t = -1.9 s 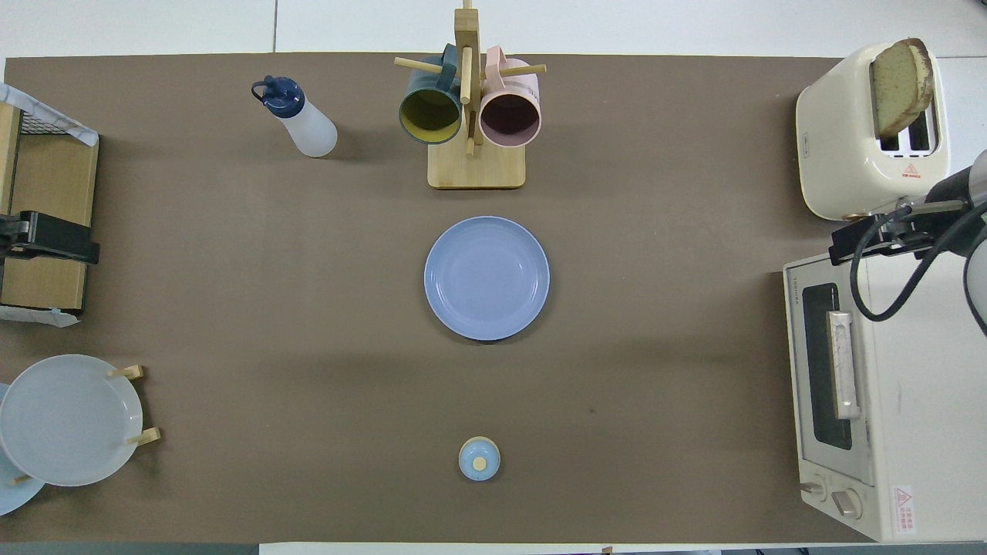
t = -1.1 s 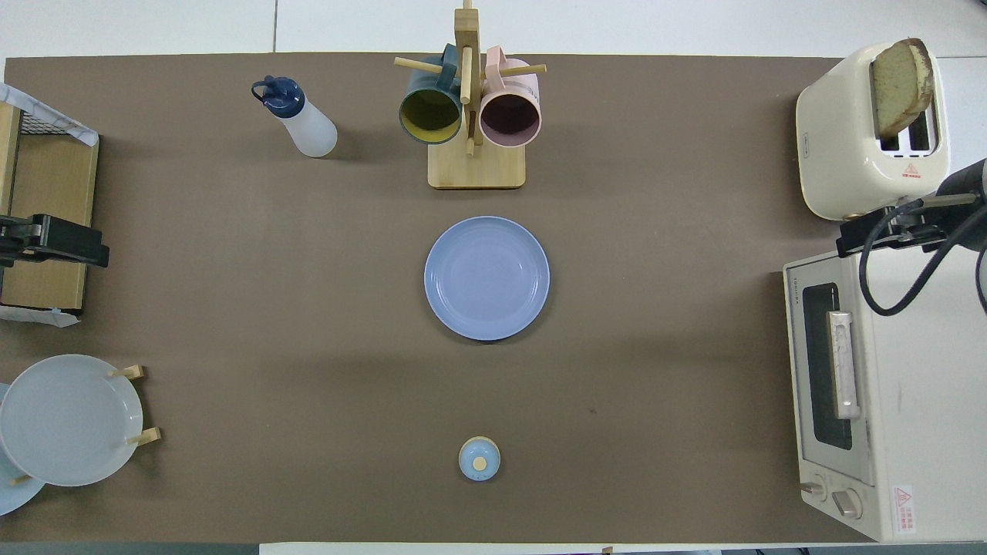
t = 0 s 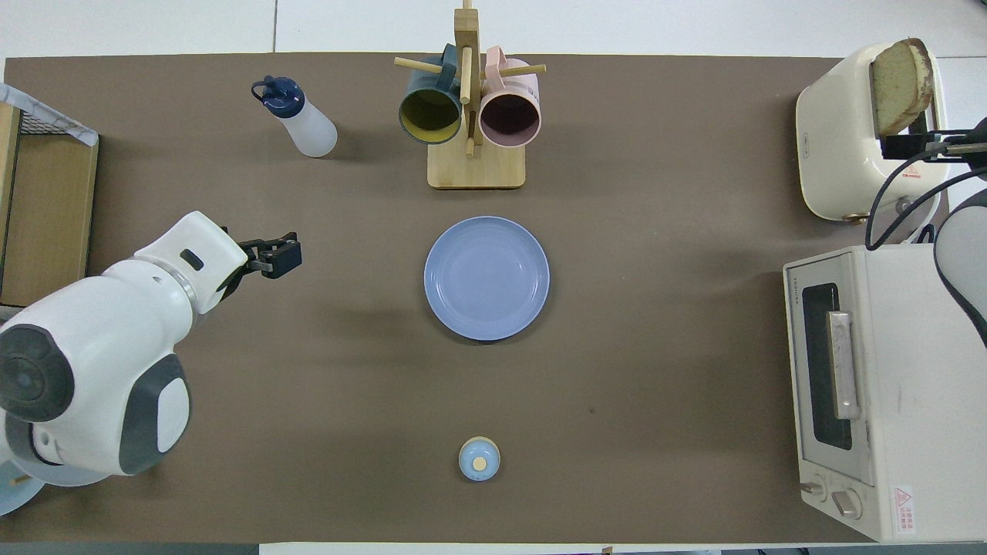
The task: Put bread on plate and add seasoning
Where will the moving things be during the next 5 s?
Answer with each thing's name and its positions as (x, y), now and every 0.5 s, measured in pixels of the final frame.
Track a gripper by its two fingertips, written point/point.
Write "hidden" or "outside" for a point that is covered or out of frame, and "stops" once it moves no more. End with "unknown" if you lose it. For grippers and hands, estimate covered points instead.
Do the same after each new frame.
slice of bread: (898, 94) (898, 94) (898, 94) (899, 93) (891, 94) (817, 119) (649, 207) (558, 238) (497, 247) (479, 263) (486, 264)
seasoning bottle with blue cap: (299, 119) (299, 119) (299, 119) (299, 119) (299, 119) (299, 119) (299, 119) (291, 114) (280, 108) (278, 101) (258, 93)
robot's left gripper: (291, 235)/(227, 231) (331, 214)/(276, 211) (332, 174)/(279, 174) (327, 144)/(273, 146) (328, 117)/(274, 121) (332, 123)/(278, 126) (333, 118)/(279, 121) (323, 116)/(291, 118) (304, 107)/(273, 109) (299, 102)/(272, 101) (273, 93)/(242, 87)
robot's right gripper: (967, 145)/(889, 147) (946, 113)/(884, 121) (946, 94)/(891, 105) (926, 94)/(913, 98) (943, 78)/(935, 80) (875, 103)/(868, 107) (667, 202)/(661, 203) (530, 262)/(524, 261) (487, 255)/(482, 255) (481, 276)/(476, 276) (500, 280)/(495, 280)

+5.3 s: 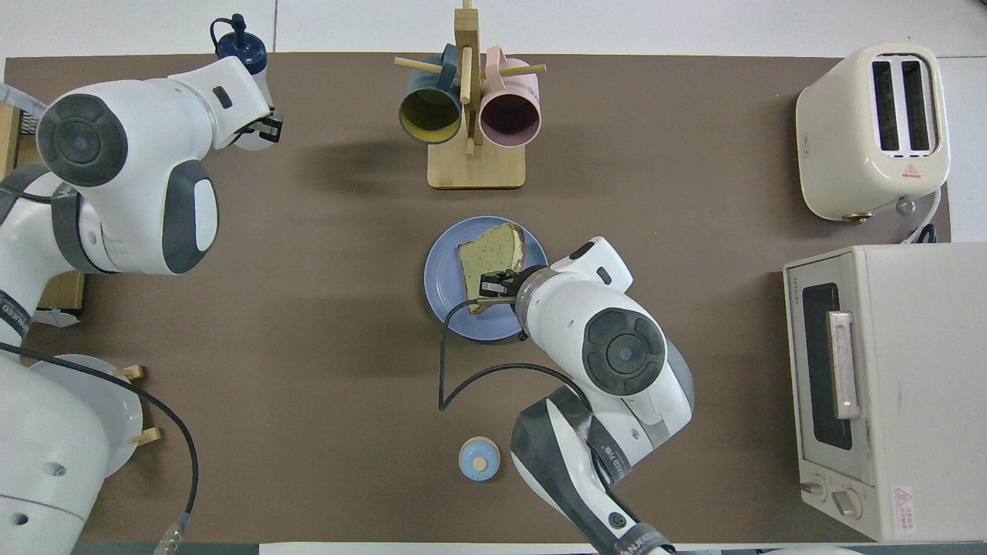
seasoning bottle with blue cap: (247, 89) (227, 142) (237, 195) (269, 259) (301, 298) (319, 326) (330, 336) stops
robot's left gripper: (267, 110)/(236, 100) (240, 171)/(213, 149) (225, 234)/(207, 204) (272, 293)/(261, 261) (309, 337)/(300, 304) (332, 359)/(323, 325) stops
robot's right gripper: (511, 277)/(506, 277) (544, 279)/(507, 275) (560, 271)/(500, 263) (540, 264)/(476, 238) (493, 273)/(432, 239) (411, 305)/(355, 287) (396, 307)/(362, 299) (386, 315)/(356, 309) (381, 312)/(357, 307) (379, 309)/(359, 306) (370, 312)/(357, 310)

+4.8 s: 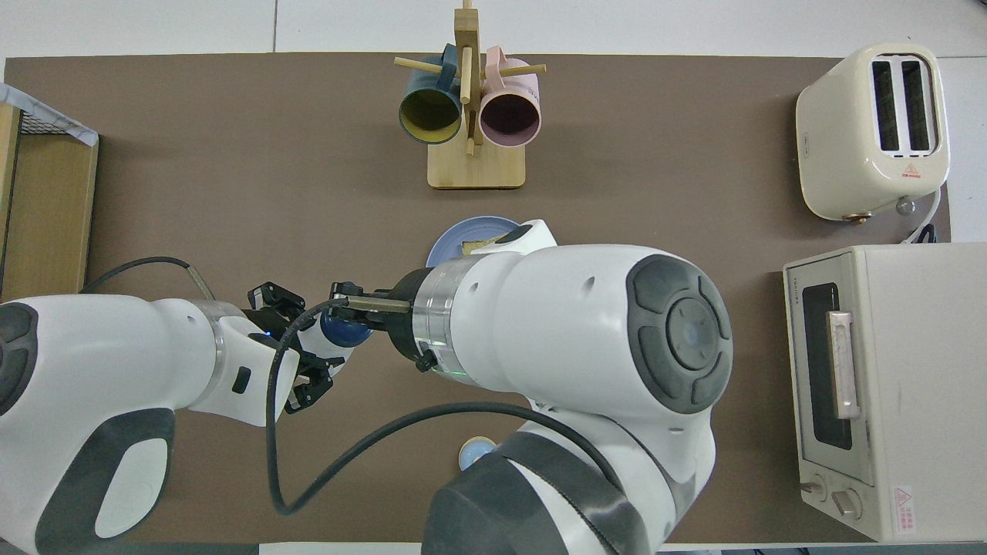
seasoning bottle with blue cap: (330, 338) (330, 338) (322, 324) (326, 325) (328, 325) (326, 320) (333, 273) hidden hidden (375, 296) (377, 304)
robot's left gripper: (336, 357)/(324, 324) (336, 356)/(323, 323) (331, 346)/(318, 313) (332, 346)/(318, 314) (336, 352)/(323, 319) (321, 337)/(309, 304) (311, 299)/(301, 264) (357, 291)/(349, 259) (365, 302)/(360, 271) (353, 312)/(349, 281) (351, 320)/(346, 288)
robot's right gripper: (374, 313)/(354, 309) (369, 311)/(358, 309) (354, 288)/(343, 284) (344, 255)/(336, 250) (369, 247)/(351, 232) (598, 247)/(527, 229) (818, 233)/(737, 236) (889, 244)/(805, 248) (919, 244)/(835, 248) (925, 234)/(843, 238) (925, 234)/(842, 239)

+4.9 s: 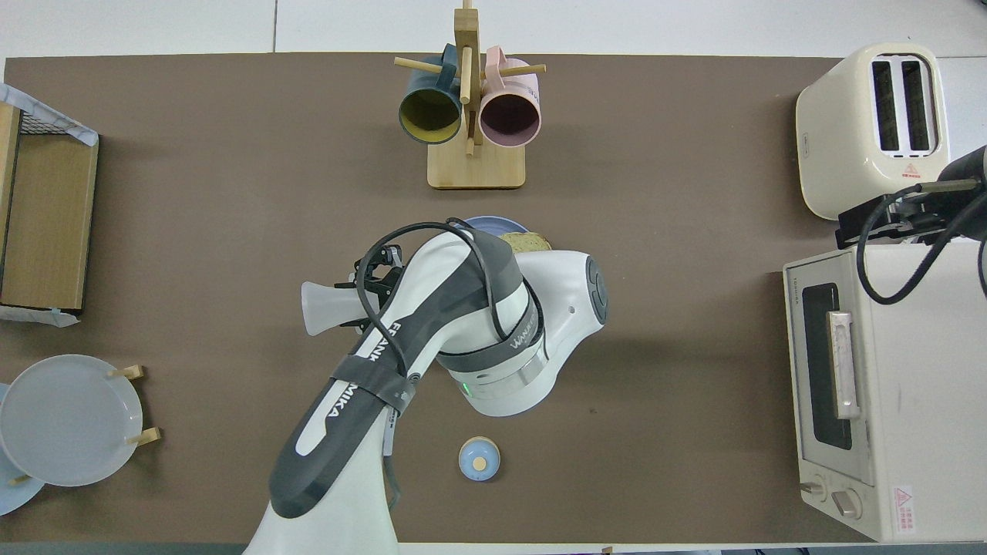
seasoning bottle with blue cap: (375, 302) (387, 315) (384, 310) (381, 306) (397, 316) (389, 292) (367, 256) (403, 294) (381, 279) (401, 294) (351, 258)
robot's left gripper: (346, 319)/(341, 288) (359, 336)/(354, 304) (358, 326)/(354, 295) (357, 321)/(352, 288) (389, 338)/(387, 305) (363, 292)/(361, 258) (344, 265)/(343, 231) (396, 312)/(398, 279) (353, 291)/(354, 259) (385, 309)/(384, 277) (319, 272)/(307, 237)

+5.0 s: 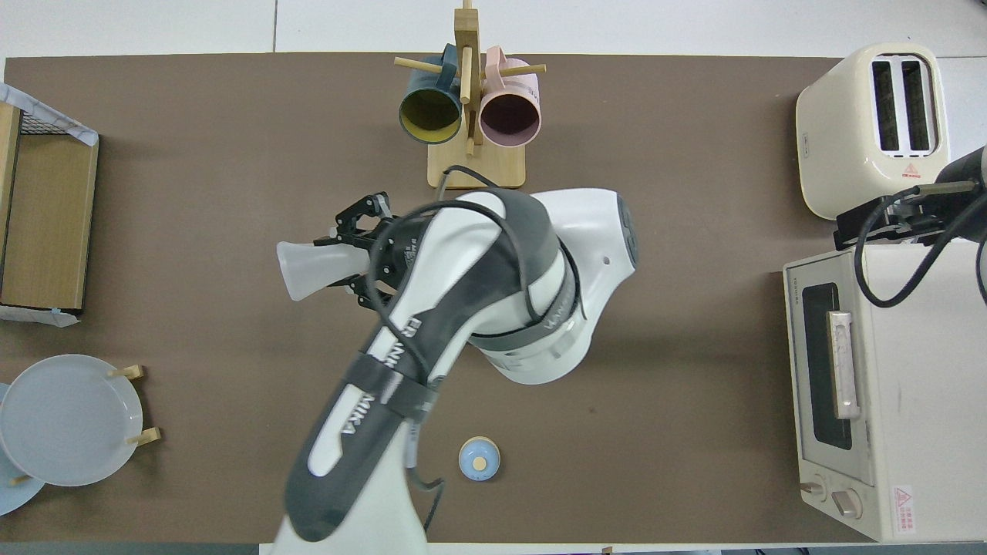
seasoning bottle with blue cap: (353, 261) (247, 173) (216, 142) (244, 124) (278, 119) (301, 119) (311, 126) stops
robot's left gripper: (321, 273)/(309, 239) (229, 223)/(200, 191) (230, 172)/(194, 152) (263, 128)/(229, 123) (302, 125)/(272, 123) (329, 115)/(300, 112) (328, 122)/(300, 120) (330, 123)/(304, 122) (339, 127)/(295, 125) (345, 137)/(292, 134) (358, 172)/(304, 168)

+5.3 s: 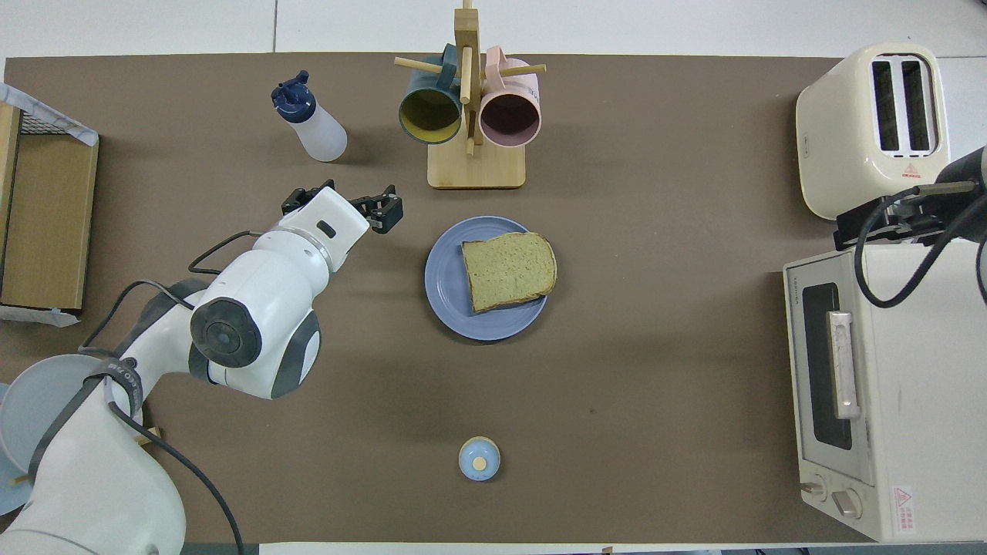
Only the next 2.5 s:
robot's left gripper: (389, 187)/(333, 182) (371, 183)/(307, 181) (291, 197)/(214, 194) (100, 253)/(16, 241) (92, 262)/(8, 249) (90, 260)/(3, 250)

